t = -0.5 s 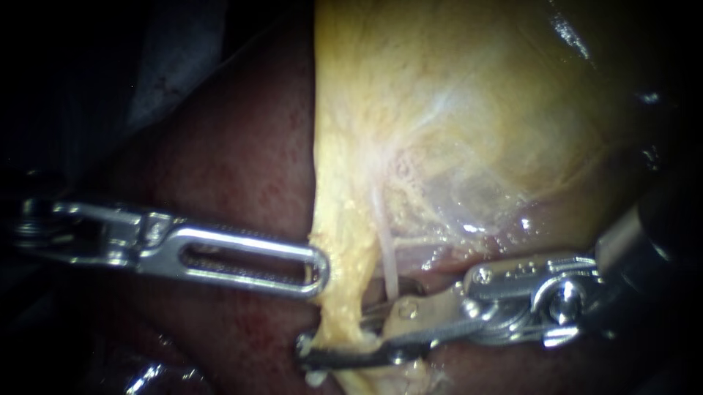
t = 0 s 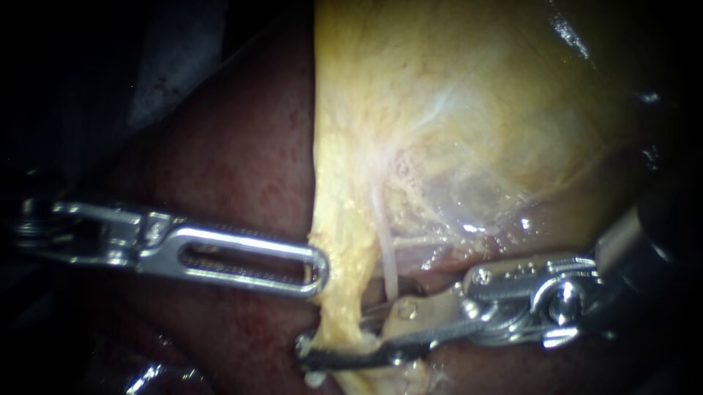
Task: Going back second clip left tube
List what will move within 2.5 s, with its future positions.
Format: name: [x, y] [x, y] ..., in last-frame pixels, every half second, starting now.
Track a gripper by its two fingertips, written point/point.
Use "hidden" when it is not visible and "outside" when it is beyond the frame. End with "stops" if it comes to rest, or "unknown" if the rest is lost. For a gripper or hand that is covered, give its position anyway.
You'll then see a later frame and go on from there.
white surgical clip: [341, 350] [349, 343] [352, 341] [353, 341] [363, 343] [374, 344]
thick yellow duct: [346, 280] [347, 279] [348, 279] [350, 279] [365, 279] [384, 280]
left gripper: [324, 273]/[327, 268] [324, 273]/[327, 268] [326, 273]/[330, 267] [329, 272]/[332, 267] [349, 273]/[353, 268] [374, 274]/[378, 269]
right gripper: [299, 359]/[302, 341] [307, 375]/[313, 322] [390, 341]/[389, 278] [492, 295]/[482, 228] [519, 283]/[510, 214] [529, 279]/[521, 207]

